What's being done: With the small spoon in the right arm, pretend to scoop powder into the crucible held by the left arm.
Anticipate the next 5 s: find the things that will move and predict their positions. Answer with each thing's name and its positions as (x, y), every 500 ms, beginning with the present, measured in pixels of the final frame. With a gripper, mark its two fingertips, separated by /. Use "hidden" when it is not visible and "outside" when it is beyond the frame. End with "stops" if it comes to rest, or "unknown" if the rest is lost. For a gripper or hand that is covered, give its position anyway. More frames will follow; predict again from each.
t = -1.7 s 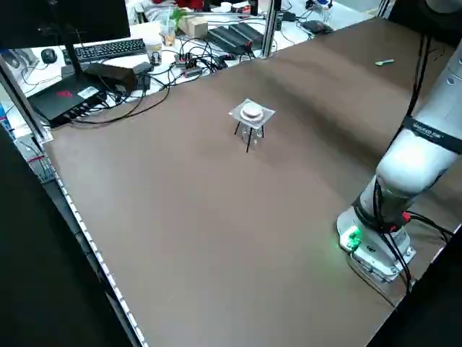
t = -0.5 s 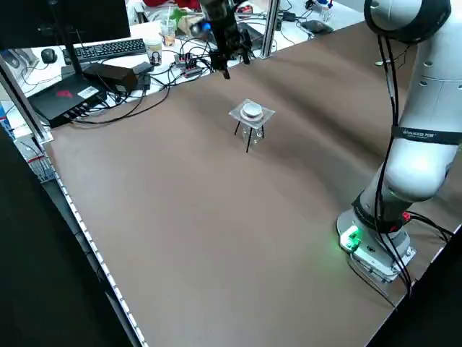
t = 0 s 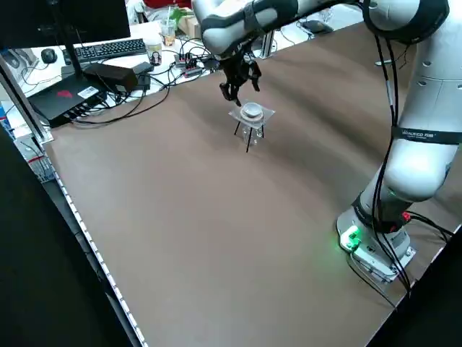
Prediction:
small white crucible: (252, 110) (252, 110) (252, 110) (253, 110) (254, 110) (264, 98) (278, 81) (291, 65) (306, 56) (311, 51) (309, 49)
left gripper: (240, 106)/(258, 90) (242, 113)/(257, 100) (244, 117)/(257, 107) (247, 116)/(255, 109) (249, 115)/(254, 110) (259, 103)/(263, 99) (273, 87)/(276, 84) (286, 71)/(289, 68) (302, 62)/(305, 59) (307, 58)/(310, 55) (305, 56)/(308, 53)
right gripper: outside outside outside (398, 48)/(391, 43) (397, 59)/(391, 54) (397, 62)/(390, 57) (396, 63)/(390, 57) (396, 63)/(390, 58) (393, 62)/(390, 58) (391, 60)/(389, 58) (389, 61)/(387, 59)

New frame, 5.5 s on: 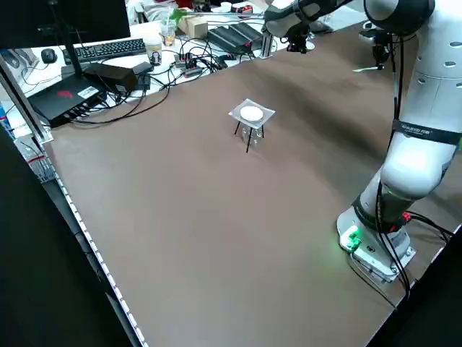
small white crucible: (307, 46) (308, 46) (308, 46) (308, 46) (308, 46) (308, 45) (309, 44) (313, 43) (317, 42) (321, 42) (322, 42)
small pale green spoon: (368, 69) (361, 85) (354, 98) (348, 98) (347, 99) (343, 90) (345, 76) (360, 55) (372, 39) (379, 37) (369, 39)
left gripper: (302, 53)/(305, 50) (304, 52)/(307, 49) (305, 52)/(308, 49) (305, 52)/(308, 49) (305, 52)/(308, 49) (304, 51)/(307, 48) (305, 50)/(308, 48) (309, 50)/(312, 47) (314, 49)/(317, 46) (318, 48)/(321, 46) (319, 49)/(322, 46)
right gripper: (381, 70)/(380, 67) (374, 86)/(373, 83) (367, 99)/(366, 96) (362, 99)/(360, 96) (360, 100)/(358, 97) (356, 92)/(355, 89) (357, 80)/(357, 77) (374, 58)/(373, 55) (388, 42)/(387, 39) (396, 41)/(396, 38) (385, 43)/(385, 40)

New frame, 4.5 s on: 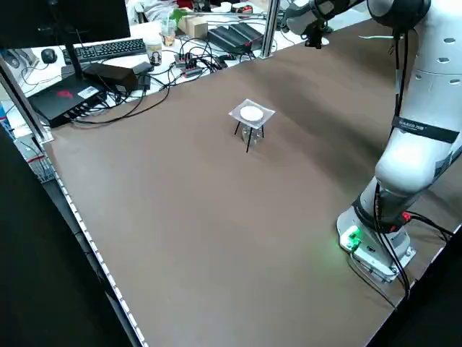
small white crucible: (321, 42) (322, 42) (323, 42) (324, 43) (324, 43) (323, 43) (322, 42) (314, 44) (298, 49) (282, 53) (268, 70)
small pale green spoon: (380, 37) (370, 39) (360, 41) (352, 42) (349, 42) (344, 43) (342, 43) (342, 42) hidden hidden hidden
left gripper: (318, 48)/(320, 46) (319, 49)/(322, 46) (320, 49)/(323, 46) (321, 49)/(324, 46) (321, 49)/(324, 46) (321, 49)/(324, 46) (320, 49)/(323, 46) (312, 51)/(315, 48) (295, 56)/(298, 53) (278, 61)/(281, 57) (263, 77)/(266, 74)
right gripper: (397, 40)/(396, 38) (386, 43)/(386, 40) (375, 46)/(375, 43) (367, 48)/(367, 45) (363, 49)/(364, 46) (358, 49)/(359, 46) (356, 48)/(357, 45) (356, 48)/(357, 45) outside outside outside

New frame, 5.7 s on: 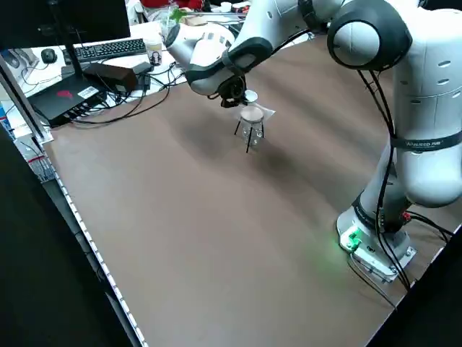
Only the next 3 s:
small white crucible: (249, 96) (250, 100) (251, 103) stops
left gripper: (245, 104)/(248, 100) (246, 108)/(249, 104) (246, 111)/(250, 106) (244, 113)/(251, 105) (241, 95)/(252, 87) (237, 71)/(253, 66) (234, 48)/(254, 44)

